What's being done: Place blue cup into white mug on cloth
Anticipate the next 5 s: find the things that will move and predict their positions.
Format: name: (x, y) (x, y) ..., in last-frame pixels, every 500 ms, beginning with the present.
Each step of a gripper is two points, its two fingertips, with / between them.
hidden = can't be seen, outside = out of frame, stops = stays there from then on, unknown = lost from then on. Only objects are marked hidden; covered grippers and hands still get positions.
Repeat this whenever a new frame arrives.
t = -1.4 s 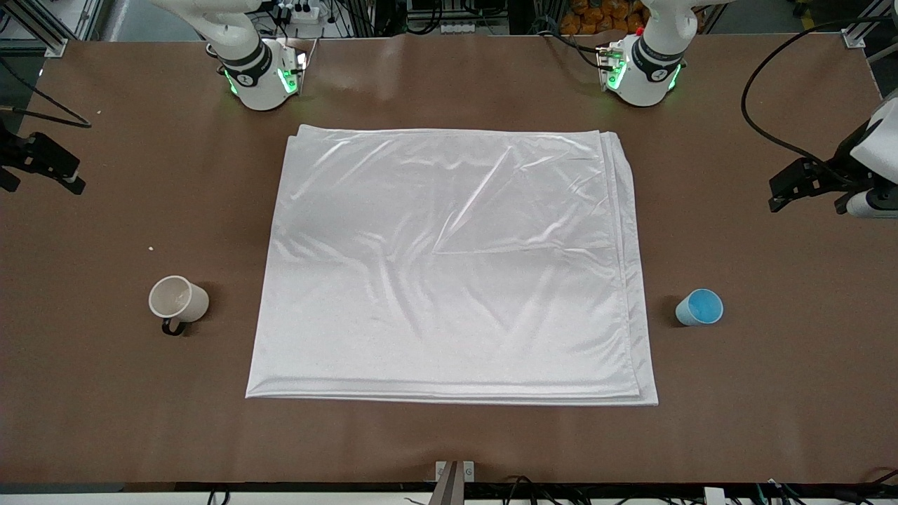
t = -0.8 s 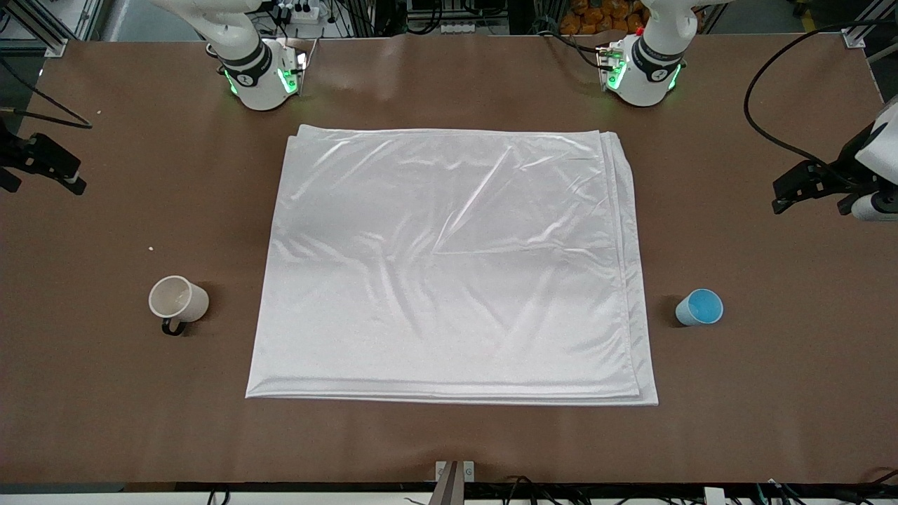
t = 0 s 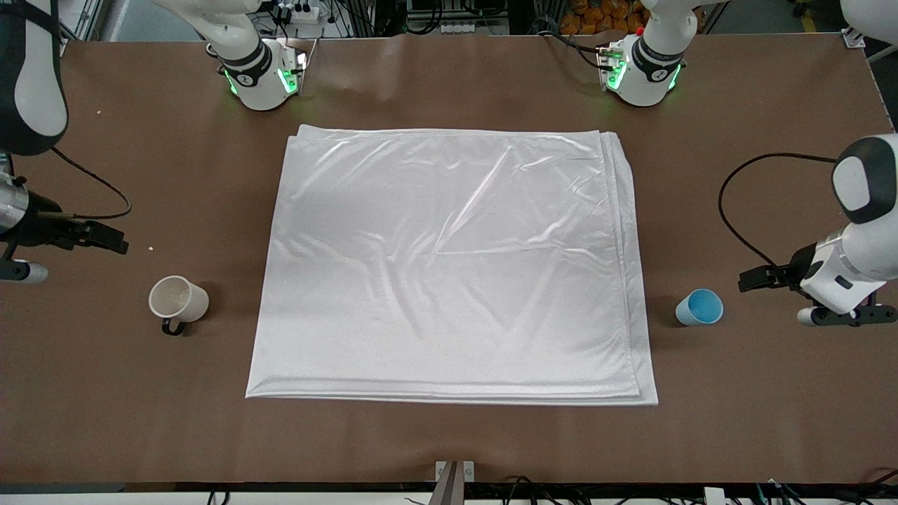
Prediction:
white mug with black handle: (178, 302) (178, 302) (178, 302) (178, 302) (181, 301) (184, 300) (195, 299) (236, 299) (299, 290) (359, 276) (390, 270)
blue cup: (699, 307) (699, 307) (699, 307) (699, 307) (699, 309) (699, 310) (700, 312) (706, 316) (713, 313) (700, 303) (691, 287)
robot's left gripper: (743, 288)/(789, 285) (713, 311)/(753, 310) (705, 311)/(743, 309) (697, 312)/(734, 310) (697, 312)/(724, 310) (709, 312)/(710, 312) (710, 314)/(711, 314) (717, 319)/(719, 319) (725, 318)/(727, 318) (714, 309)/(716, 309) (694, 284)/(696, 284)
robot's right gripper: (75, 244)/(124, 248) (98, 286)/(139, 293) (131, 308)/(166, 316) (147, 315)/(182, 322) (156, 316)/(185, 322) (170, 319)/(176, 319) (185, 322)/(188, 322) (226, 320)/(229, 321) (289, 312)/(292, 314) (342, 298)/(345, 300) (376, 285)/(379, 288)

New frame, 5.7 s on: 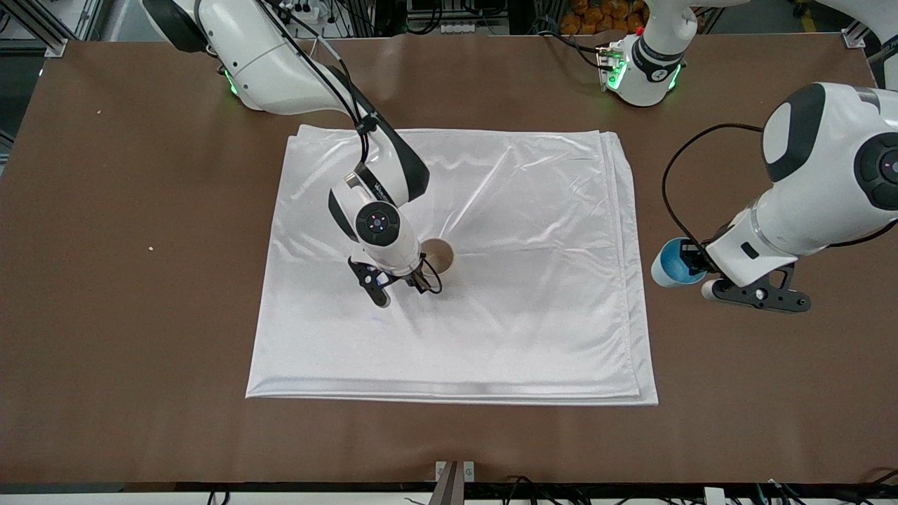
blue cup: (678, 264) (655, 258) (602, 242) (530, 231) (461, 227) (435, 230) (431, 248) (433, 255) stops
robot's left gripper: (692, 271)/(694, 271) (668, 265)/(671, 266) (625, 253)/(628, 253) (537, 227)/(540, 227) (471, 227)/(473, 227) (451, 232)/(453, 232) (442, 248)/(443, 248) (443, 255)/(445, 255) (433, 261)/(453, 262) (424, 258)/(467, 261) (496, 230)/(548, 226)
robot's right gripper: (415, 275)/(417, 278) (407, 267)/(422, 288) (369, 284)/(392, 314) (289, 303)/(320, 326) (236, 310)/(270, 327) (235, 297)/(270, 312) (212, 262)/(249, 275) (185, 229)/(226, 242) (152, 217)/(197, 228) (111, 204)/(163, 211) (93, 204)/(148, 207)

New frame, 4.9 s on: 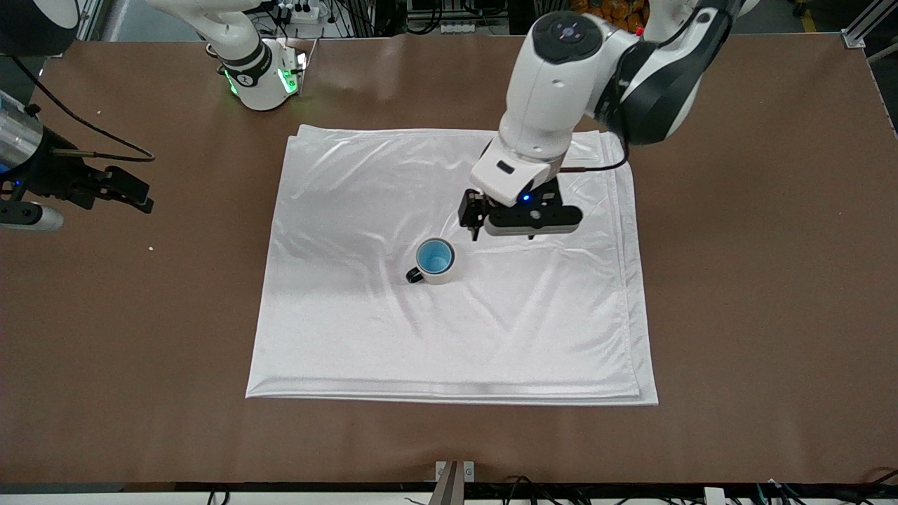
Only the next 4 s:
robot's left gripper: (474, 237)/(526, 235) (591, 194)/(649, 187) (680, 190)/(745, 190) (718, 183)/(784, 184) (731, 182)/(793, 182) (743, 186)/(804, 184) (752, 189)/(812, 183) (753, 187)/(814, 185) (758, 188)/(819, 185)

